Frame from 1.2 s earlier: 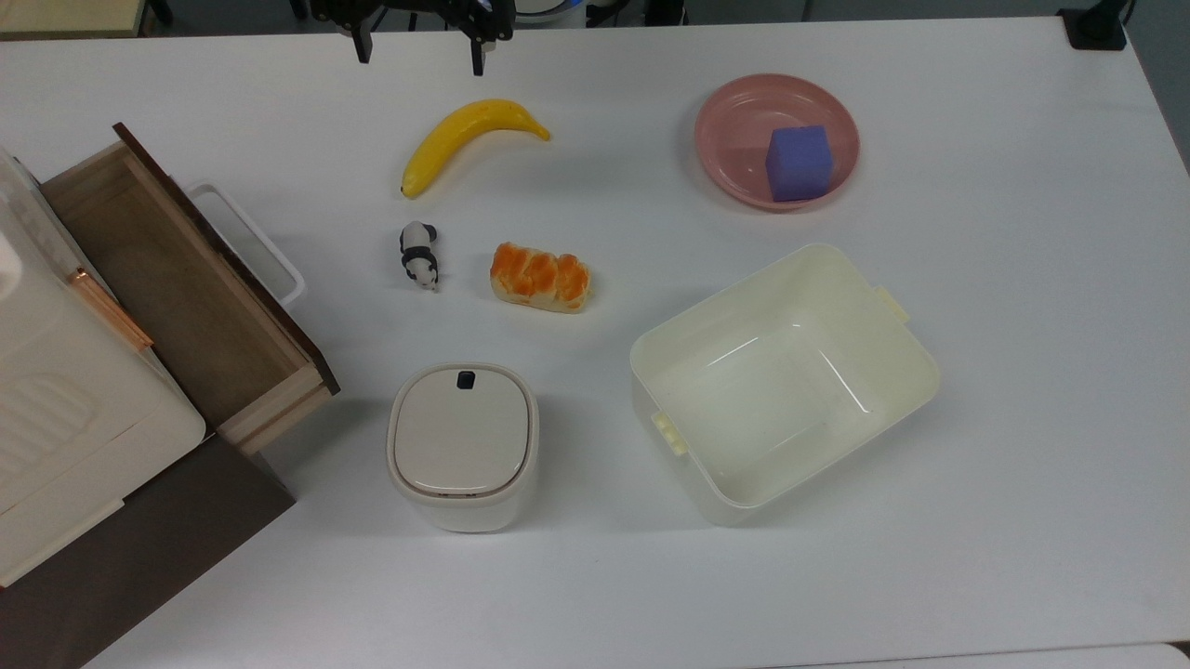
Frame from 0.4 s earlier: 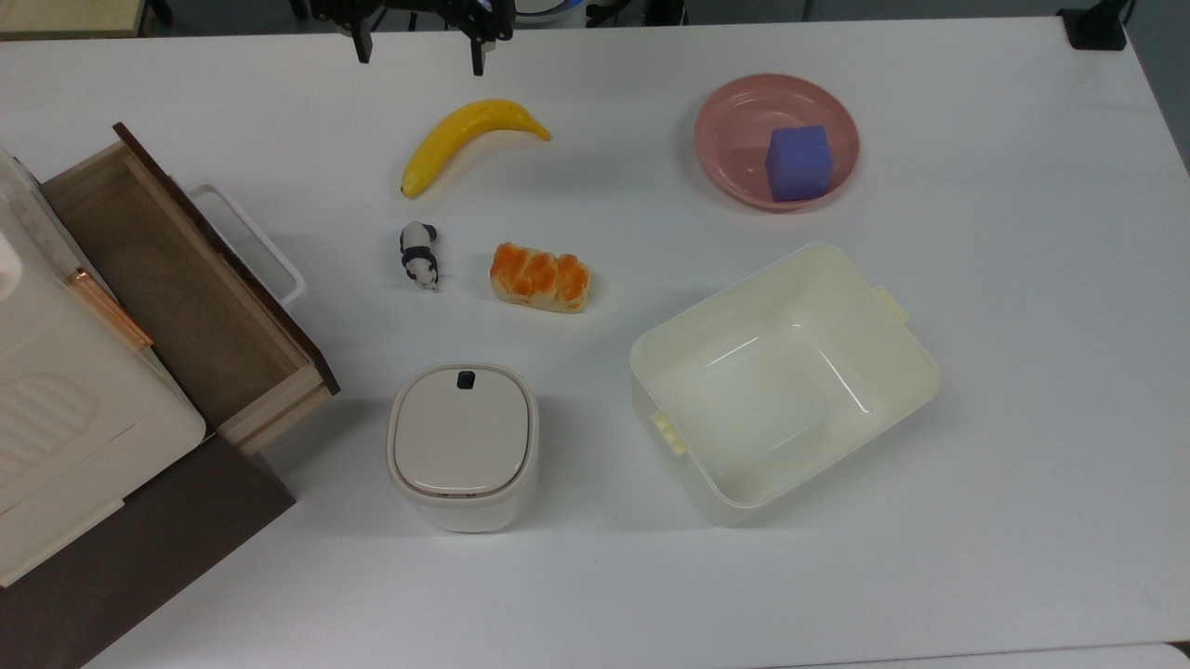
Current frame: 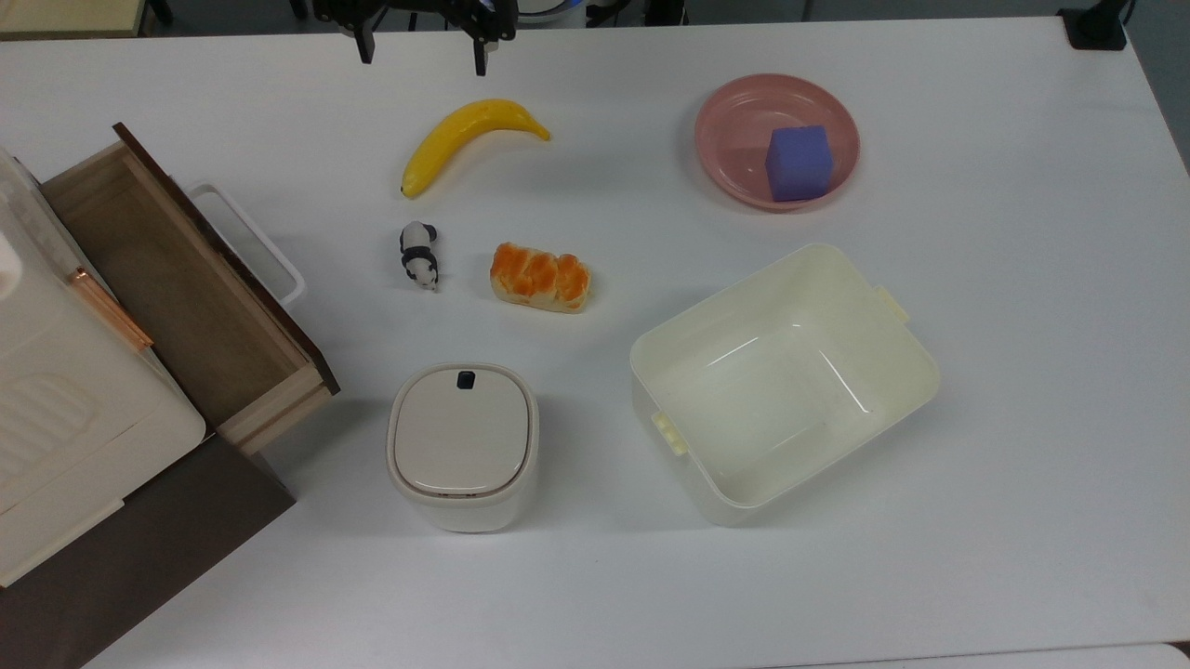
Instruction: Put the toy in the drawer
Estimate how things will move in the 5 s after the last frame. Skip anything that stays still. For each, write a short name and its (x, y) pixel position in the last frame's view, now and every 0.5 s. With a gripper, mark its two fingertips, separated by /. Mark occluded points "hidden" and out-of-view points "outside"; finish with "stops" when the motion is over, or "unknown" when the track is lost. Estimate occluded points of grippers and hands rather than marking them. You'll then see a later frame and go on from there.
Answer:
black and white panda toy: (420, 255) (420, 255) (420, 255) (420, 255) (420, 255) (420, 255) (420, 257) (421, 240) (397, 207) (262, 187) (172, 249)
gripper: (374, 56)/(477, 67) (396, 68)/(497, 77) (394, 99)/(490, 92) (339, 164)/(424, 148) (354, 206)/(432, 188) (373, 249)/(435, 233) (397, 264)/(428, 256) (406, 252)/(438, 244) (390, 217)/(426, 209) (228, 186)/(273, 182) (141, 241)/(194, 236)

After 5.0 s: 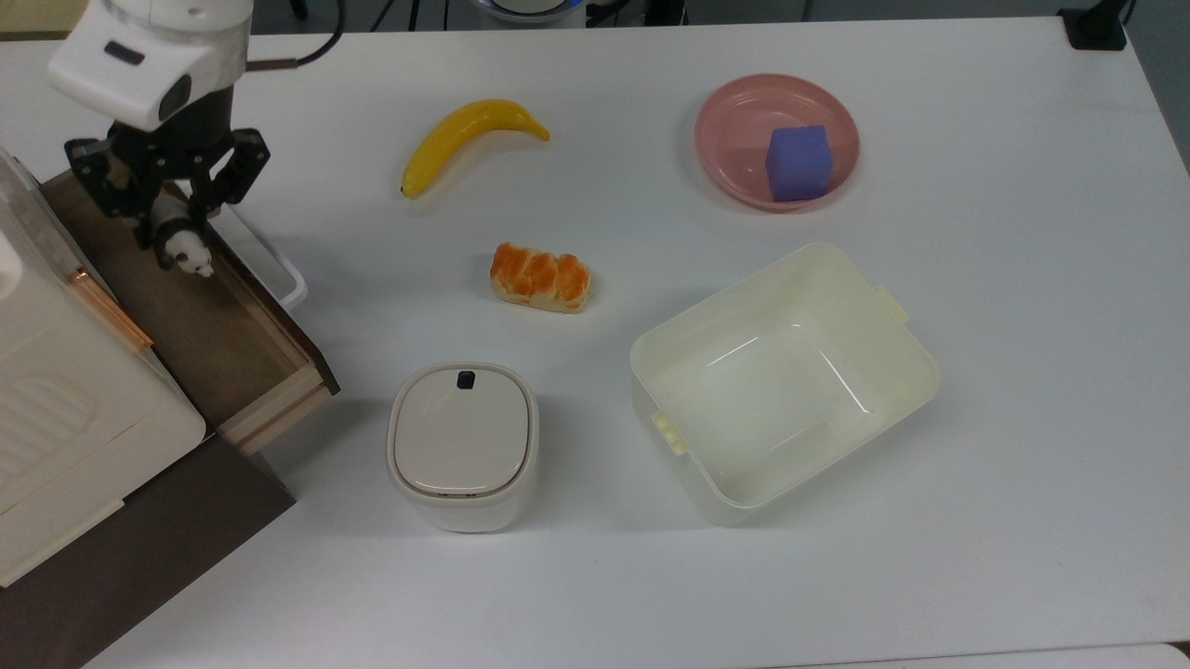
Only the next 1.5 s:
black and white panda toy: (178, 234) (145, 318) hidden hidden
gripper: (144, 237)/(193, 233) (140, 241)/(256, 241) (329, 228)/(433, 238) (403, 86)/(505, 100)

